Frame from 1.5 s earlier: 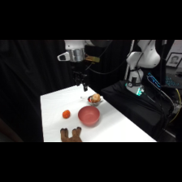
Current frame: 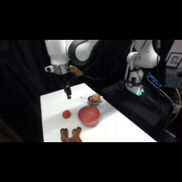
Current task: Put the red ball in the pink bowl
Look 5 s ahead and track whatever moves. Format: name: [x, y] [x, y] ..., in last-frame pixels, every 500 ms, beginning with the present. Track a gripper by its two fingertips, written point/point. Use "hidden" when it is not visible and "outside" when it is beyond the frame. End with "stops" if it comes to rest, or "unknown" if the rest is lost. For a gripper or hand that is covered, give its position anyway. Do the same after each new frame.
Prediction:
red spiky ball: [66, 114] [66, 114] [66, 114] [66, 114] [66, 114] [66, 114] [66, 114] [65, 109] [64, 104] [68, 100] [81, 102]
black robot gripper: [69, 99]/[66, 92] [67, 104]/[65, 99] [65, 108]/[63, 105] [65, 113]/[64, 110] [67, 116]/[65, 112] [67, 117]/[65, 112] [66, 115]/[66, 113] [66, 110]/[65, 108] [65, 104]/[64, 103] [68, 101]/[67, 100] [82, 103]/[81, 101]

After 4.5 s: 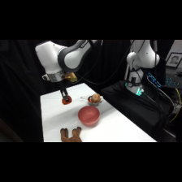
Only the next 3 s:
red spiky ball: [67, 100] [81, 102] [90, 106] [91, 110] [89, 113] [90, 117] [90, 117]
black robot gripper: [67, 101]/[66, 100] [82, 102]/[80, 101] [92, 106]/[90, 105] [92, 110]/[91, 109] [91, 113]/[89, 111] [92, 115]/[88, 111] [91, 113]/[86, 108]

